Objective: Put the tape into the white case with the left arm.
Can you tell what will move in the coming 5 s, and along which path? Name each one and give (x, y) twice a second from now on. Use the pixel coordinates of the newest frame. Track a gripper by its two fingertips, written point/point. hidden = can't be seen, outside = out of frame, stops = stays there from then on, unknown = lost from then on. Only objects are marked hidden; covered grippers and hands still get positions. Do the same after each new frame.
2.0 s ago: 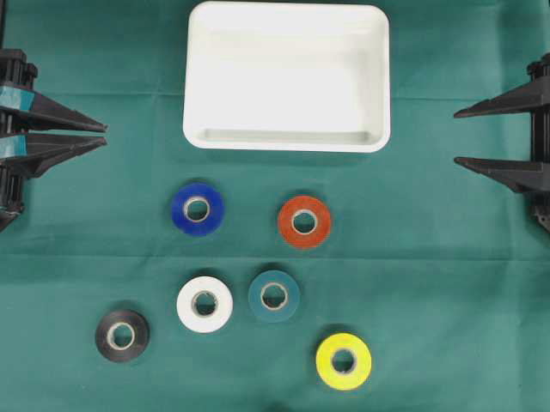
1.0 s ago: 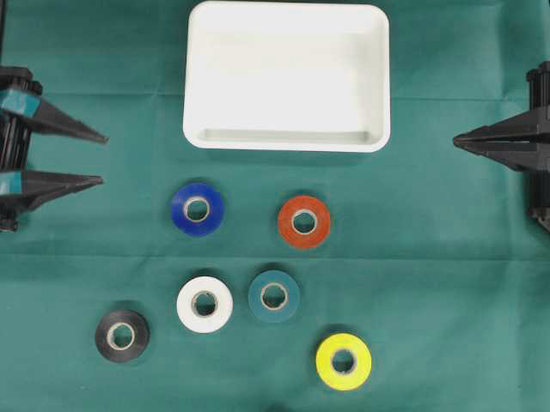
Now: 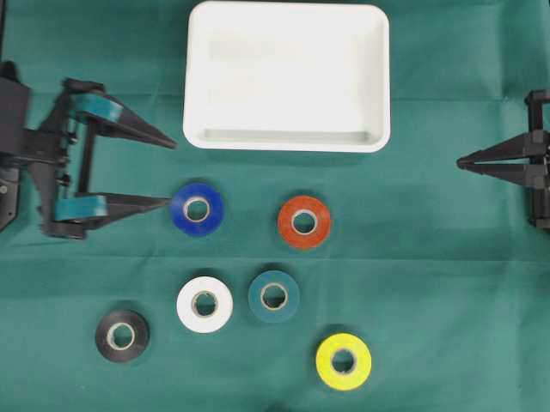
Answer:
robot's left gripper: (170, 136)/(160, 211) (214, 158)/(207, 226) (208, 163)/(200, 228) (202, 164)/(194, 228) (213, 204)/(199, 267) (217, 231)/(198, 294) (253, 233)/(238, 293) (274, 241)/(260, 300) (287, 246)/(273, 304) (288, 250)/(275, 306) (291, 254)/(279, 304)

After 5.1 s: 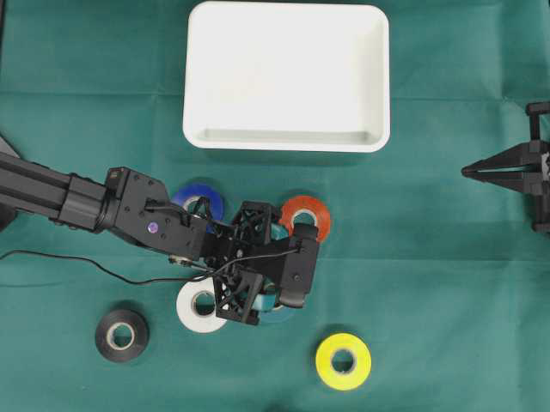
teal tape roll: (274, 296) (268, 292) (262, 288) (258, 262) (256, 161) (241, 84) (234, 57) (231, 46) (235, 51) stops
robot's left gripper: (291, 258)/(281, 300) (287, 275)/(284, 288) (283, 272)/(280, 286) (269, 245)/(266, 260) (265, 135)/(265, 149) (243, 56)/(246, 69) (231, 16)/(235, 29) (226, 7)/(236, 36) outside/(234, 45) (189, 11)/(203, 65) (162, 33)/(175, 88)

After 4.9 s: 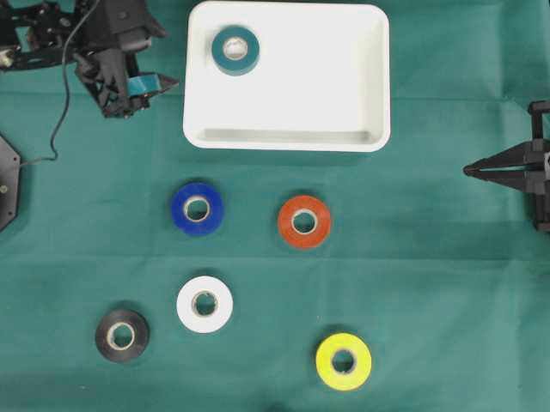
robot's left gripper: (166, 29)/(179, 83) (140, 64)/(151, 120) (132, 96)/(136, 153) (96, 136)/(91, 194) (101, 150)/(92, 208) (146, 142)/(142, 198) (192, 145)/(187, 200) (199, 155)/(193, 205) (200, 157)/(195, 206) (210, 163)/(205, 209) (209, 179)/(208, 193)

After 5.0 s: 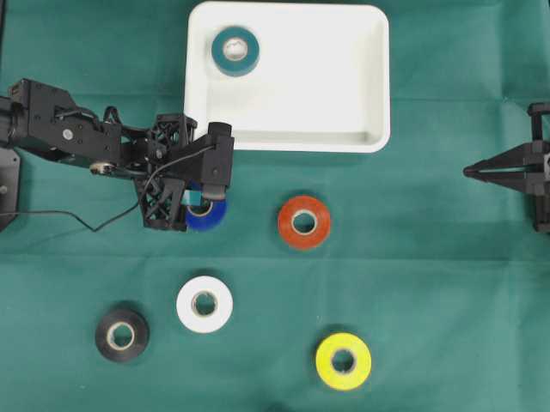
blue tape roll: (200, 205) (197, 205) (197, 199) (222, 141) (228, 103) (235, 97) (237, 103) stops
robot's left gripper: (209, 179)/(208, 193) (207, 182)/(205, 196) (206, 174)/(204, 189) (230, 113)/(230, 128) (232, 72)/(234, 86) (239, 68)/(241, 83) (232, 61)/(236, 98) (208, 61)/(212, 99) (160, 78)/(163, 119) (139, 87)/(141, 128) (138, 112)/(136, 153)

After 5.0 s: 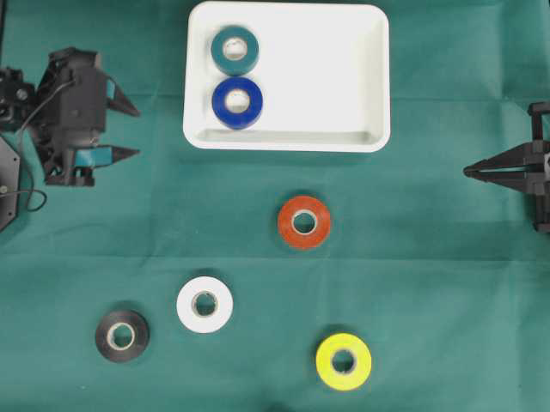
robot's left gripper: (139, 111)/(137, 152) (103, 146)/(98, 188) (92, 152)/(86, 193) (91, 174)/(80, 215) (80, 214)/(60, 253) (70, 237)/(45, 274) (86, 254)/(61, 288) (87, 262)/(62, 295) (85, 268)/(59, 301) (126, 302)/(101, 336) (145, 309)/(123, 342)

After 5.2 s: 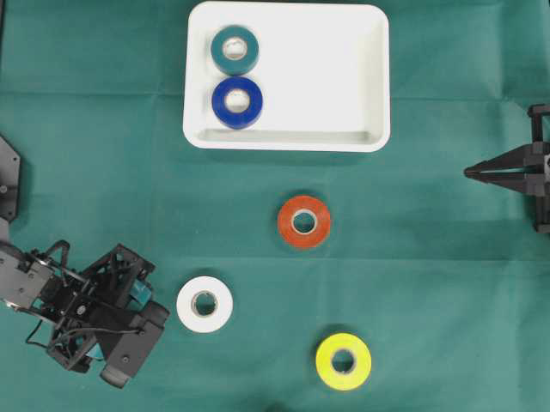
black tape roll: hidden hidden hidden (131, 356) (187, 276) (228, 190) (266, 127) (283, 112) (287, 109) (290, 109) (293, 108)
robot's left gripper: (150, 311)/(128, 343) (145, 305)/(125, 336) (141, 317)/(133, 329) (146, 337)/(137, 349) (197, 260)/(192, 274) (236, 167)/(234, 181) (269, 102)/(270, 116) (289, 83)/(290, 96) (290, 84)/(292, 96) (286, 66)/(292, 115) (257, 76)/(261, 128)

